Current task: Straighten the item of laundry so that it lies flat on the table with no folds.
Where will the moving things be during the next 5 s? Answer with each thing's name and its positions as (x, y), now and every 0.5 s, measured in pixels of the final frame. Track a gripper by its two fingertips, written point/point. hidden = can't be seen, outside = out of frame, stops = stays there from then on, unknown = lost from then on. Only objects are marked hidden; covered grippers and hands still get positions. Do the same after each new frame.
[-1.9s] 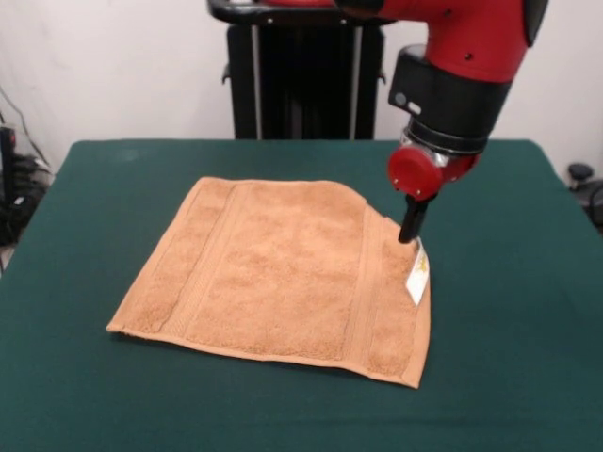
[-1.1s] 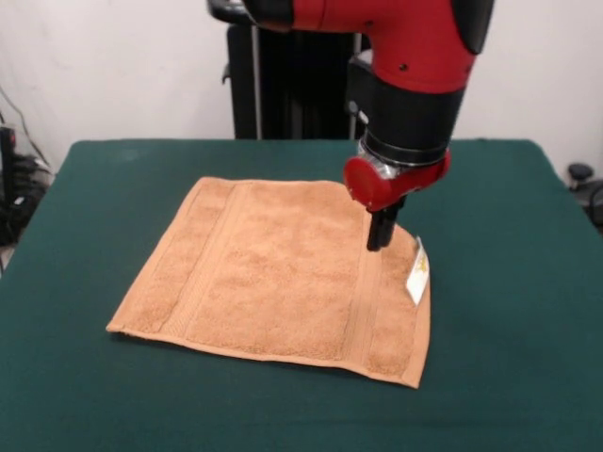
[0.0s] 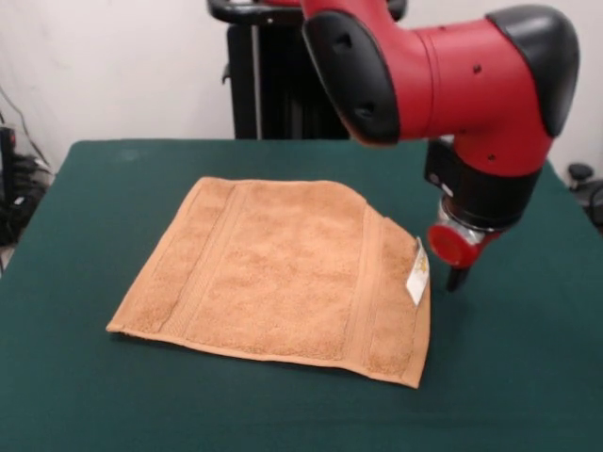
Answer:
gripper: (458, 281)/(458, 281) (487, 292)/(487, 292) (529, 286)/(529, 286) (580, 239)/(580, 239) (577, 225)/(577, 225) (551, 248)/(551, 248) (533, 261)/(533, 261) (519, 266)/(519, 266) (526, 272)/(526, 272) (535, 276)/(535, 276) (537, 275)/(537, 275)

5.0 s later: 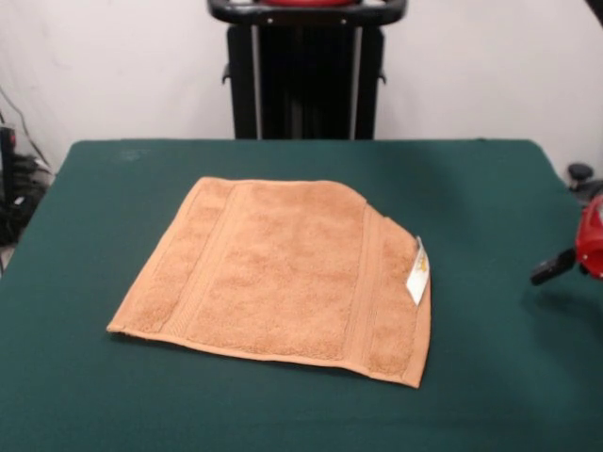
gripper: (537, 275)/(537, 275) (513, 284)/(513, 284) (482, 279)/(482, 279) (469, 266)/(469, 266) (458, 239)/(458, 239) (445, 213)/(445, 213) (424, 204)/(424, 204) (404, 203)/(404, 203) (379, 196)/(379, 196) (363, 196)/(363, 196) (339, 182)/(339, 182)

